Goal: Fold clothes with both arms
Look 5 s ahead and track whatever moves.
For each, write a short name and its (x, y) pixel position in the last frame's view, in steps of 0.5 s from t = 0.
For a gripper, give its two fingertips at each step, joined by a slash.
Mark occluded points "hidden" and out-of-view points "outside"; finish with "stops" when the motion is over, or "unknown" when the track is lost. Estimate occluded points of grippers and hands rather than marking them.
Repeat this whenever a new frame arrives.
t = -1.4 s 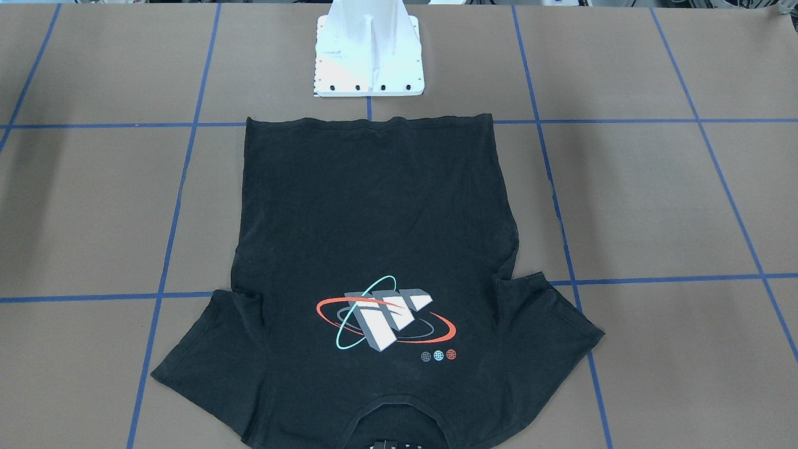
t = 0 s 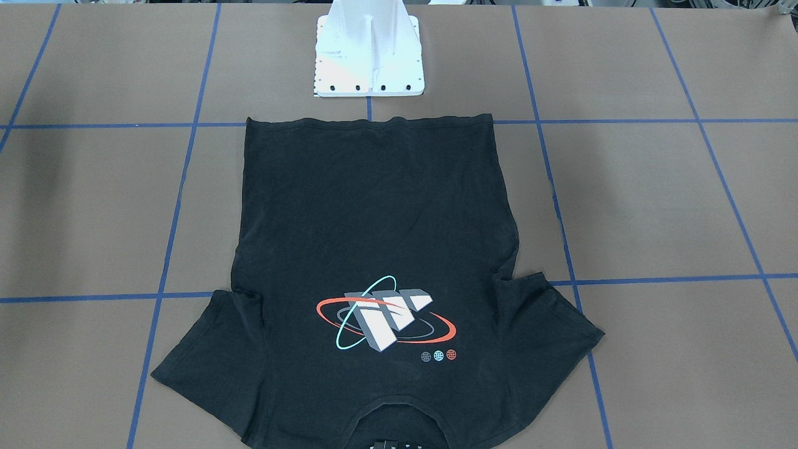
robot's left gripper: outside outside outside/(797, 295) outside/(767, 312) outside/(755, 319) outside/(753, 322) stops
robot's right gripper: outside outside (30, 289)/outside (66, 320)/(8, 340) (114, 335)/(57, 355) (162, 358)/(109, 375) (170, 366)/(123, 380) (174, 367)/(129, 382) (177, 366)/(142, 378) (176, 367)/(146, 376) (174, 368)/(150, 376)

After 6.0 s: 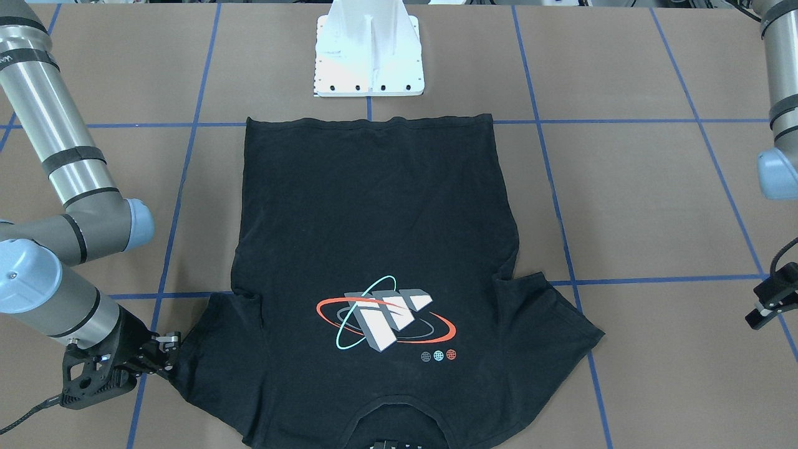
robot's left gripper: outside/(751, 325) outside/(752, 325) outside/(752, 324) outside/(754, 323) outside/(754, 321) outside/(754, 321) outside/(754, 321) outside/(753, 321) (795, 335)/(744, 322) (709, 335)/(664, 325) (636, 330)/(595, 325)
robot's right gripper: (174, 374)/(174, 374) (210, 361)/(210, 362) (280, 350)/(279, 351) (315, 358)/(314, 358) (334, 360)/(334, 360) (333, 369)/(332, 370) (338, 372)/(337, 372) (350, 367)/(331, 375) (385, 354)/(333, 370) (361, 345)/(306, 358) (354, 332)/(296, 345)

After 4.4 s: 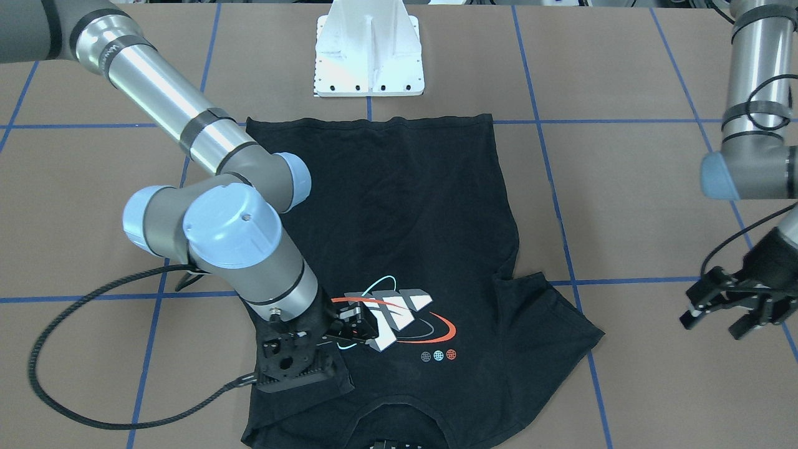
robot's left gripper: (737, 336)/(690, 326) (653, 331)/(613, 324) (617, 331)/(578, 327) (616, 334)/(583, 332) (617, 338)/(588, 336) (610, 342)/(587, 341) stops
robot's right gripper: (371, 349)/(316, 364) (355, 334)/(297, 347) (353, 332)/(295, 345) stops

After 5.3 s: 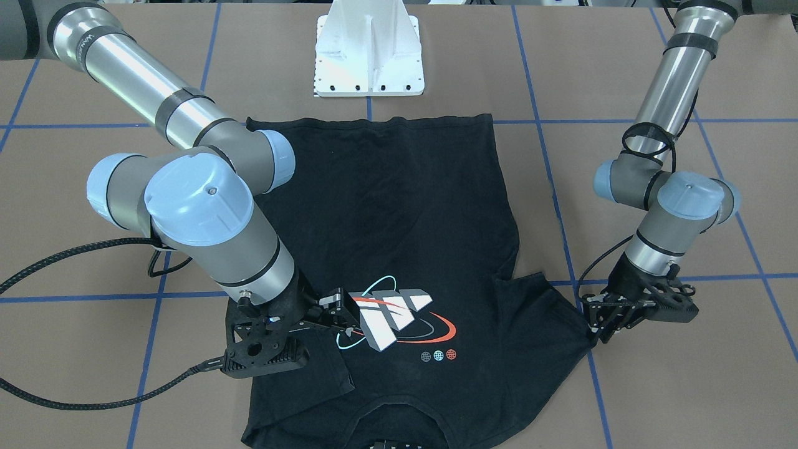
robot's left gripper: (602, 341)/(588, 340) (594, 340)/(593, 340) (586, 338)/(586, 338) (560, 325)/(559, 325) (496, 336)/(496, 336) (455, 343)/(454, 343) (440, 355)/(439, 356) (432, 361)/(431, 361) (432, 360)/(421, 363) (441, 340)/(401, 346) (466, 291)/(429, 294)
robot's right gripper: (348, 337)/(290, 348) (347, 337)/(289, 348) (347, 337)/(289, 348) (343, 337)/(286, 348) (339, 337)/(281, 348) (305, 345)/(248, 355) (292, 348)/(236, 358) (288, 349)/(232, 359) (285, 349)/(230, 358) (286, 344)/(231, 354) (265, 309)/(215, 318)

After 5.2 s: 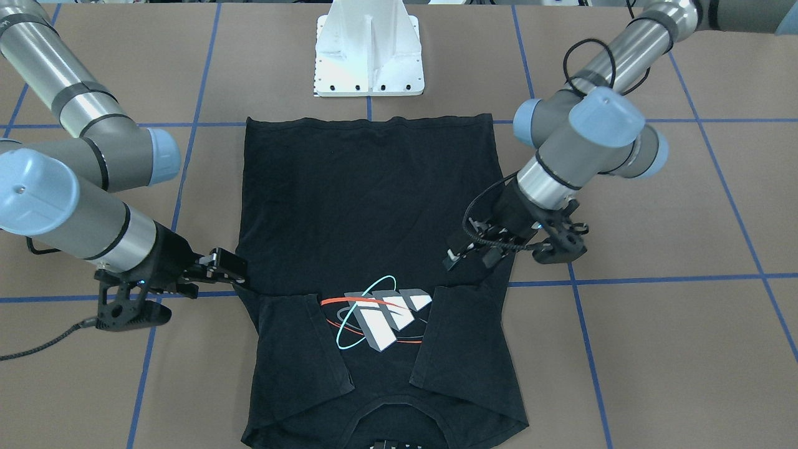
robot's left gripper: (484, 266)/(448, 268) (536, 208)/(501, 205) (545, 202)/(510, 197) stops
robot's right gripper: (249, 287)/(202, 295) (217, 231)/(175, 237) (255, 175)/(217, 179) (266, 139)/(229, 144) (267, 124)/(231, 130) (274, 119)/(240, 124) (273, 117)/(243, 121) (270, 120)/(243, 122) (264, 121)/(242, 123) (262, 122)/(243, 123) (255, 122)/(252, 123)

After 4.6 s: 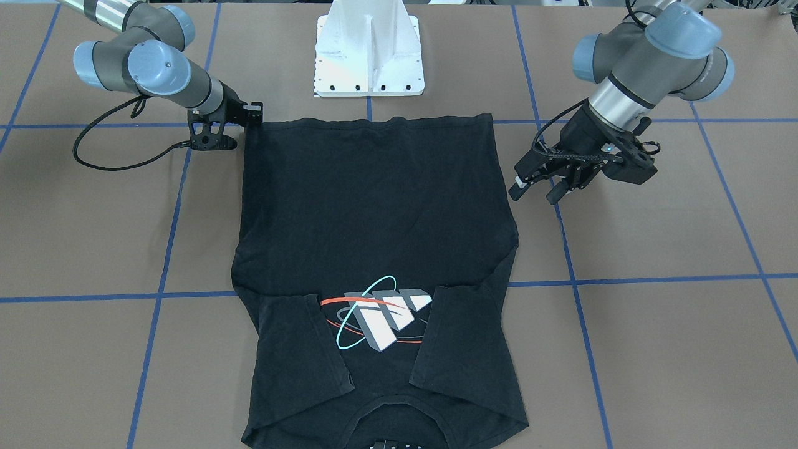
robot's left gripper: (547, 203)/(513, 198) (548, 204)/(513, 199) (556, 201)/(522, 197) (548, 180)/(516, 179) (524, 143)/(492, 141) (504, 122)/(473, 122) (495, 117)/(466, 117) (493, 114)/(464, 115) (492, 114)/(463, 115) (489, 117)/(464, 118) (483, 117)/(466, 118)
robot's right gripper: (261, 122)/(246, 123) (254, 123)/(253, 123) (259, 119)/(258, 119) stops

